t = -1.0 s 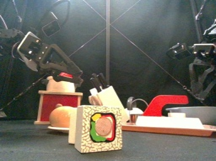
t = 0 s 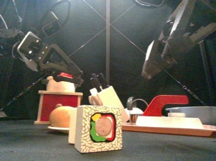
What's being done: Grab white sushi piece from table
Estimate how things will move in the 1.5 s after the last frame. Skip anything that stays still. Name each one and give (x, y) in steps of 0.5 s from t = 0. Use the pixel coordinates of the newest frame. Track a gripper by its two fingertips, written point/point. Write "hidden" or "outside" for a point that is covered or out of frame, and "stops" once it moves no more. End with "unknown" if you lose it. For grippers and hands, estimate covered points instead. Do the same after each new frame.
right gripper: (148, 79)/(143, 76) (129, 90)/(121, 91) (113, 103)/(102, 105) (107, 120)/(96, 112)

